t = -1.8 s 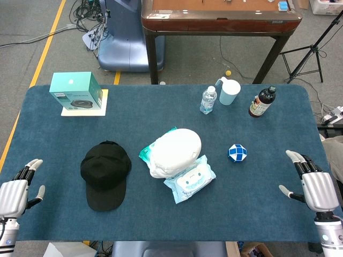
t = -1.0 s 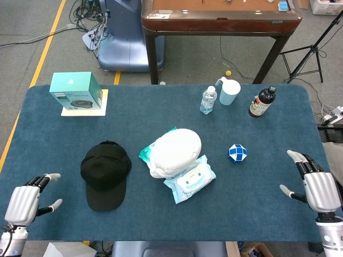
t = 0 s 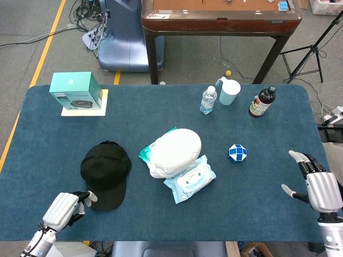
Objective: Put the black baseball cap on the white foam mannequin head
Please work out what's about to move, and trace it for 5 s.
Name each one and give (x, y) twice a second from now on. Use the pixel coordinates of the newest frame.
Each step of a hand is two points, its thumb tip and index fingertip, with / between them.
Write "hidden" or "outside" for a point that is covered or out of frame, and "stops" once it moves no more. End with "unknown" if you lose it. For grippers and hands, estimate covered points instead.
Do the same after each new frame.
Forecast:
black baseball cap: (106, 175) (106, 175) (106, 175) (99, 169) (95, 165) stops
left robot hand: (82, 204)/(96, 200) (92, 201)/(107, 195) (92, 197)/(106, 190) (86, 191)/(98, 183) (78, 186)/(89, 178) (81, 197)/(85, 180) (86, 204)/(88, 188) (90, 205)/(91, 190) (90, 204)/(91, 190) (89, 202)/(89, 189) (87, 198)/(86, 186)

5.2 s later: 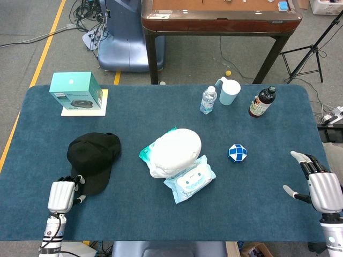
black baseball cap: (93, 162) (90, 156) (88, 152) (88, 148) (88, 144) (87, 140) (87, 132) (80, 121) (95, 109) (128, 111) (156, 124)
left robot hand: (85, 195)/(84, 183) (86, 190)/(83, 178) (81, 183)/(76, 172) (79, 179)/(75, 171) (76, 173)/(75, 168) (73, 166)/(72, 161) (69, 156)/(68, 151) (65, 146)/(64, 141) (76, 139)/(74, 134) (102, 145)/(101, 138) (126, 157)/(127, 150)
right robot hand: (284, 186)/(291, 152) (283, 186)/(290, 152) (284, 186)/(291, 152) (284, 186)/(292, 152) (285, 186)/(292, 152) (285, 186)/(293, 152) (285, 186)/(294, 152) (286, 185)/(294, 151) (288, 184)/(298, 150) (295, 181)/(307, 147) (303, 178)/(318, 144)

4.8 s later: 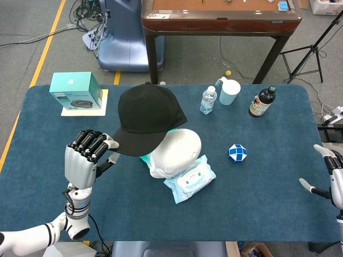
black baseball cap: (148, 119) (168, 132) (171, 142) (169, 148) (173, 155) (173, 158) stops
left robot hand: (118, 153)/(118, 145) (139, 164)/(140, 157) (146, 175)/(147, 169) (140, 178)/(142, 172) (148, 188)/(151, 182) (149, 190)/(152, 185) (150, 192)/(154, 184) (143, 188)/(150, 170) (115, 178)/(119, 158) (83, 176)/(84, 157) (61, 185)/(60, 167)
right robot hand: (300, 179)/(314, 145) (308, 177)/(324, 143) (309, 176)/(325, 142) (308, 175)/(324, 142) (309, 174)/(325, 141) (309, 174)/(325, 141) (308, 174)/(325, 141) (307, 174)/(323, 141) (305, 175)/(320, 142) (301, 177)/(315, 144) (296, 179)/(307, 148)

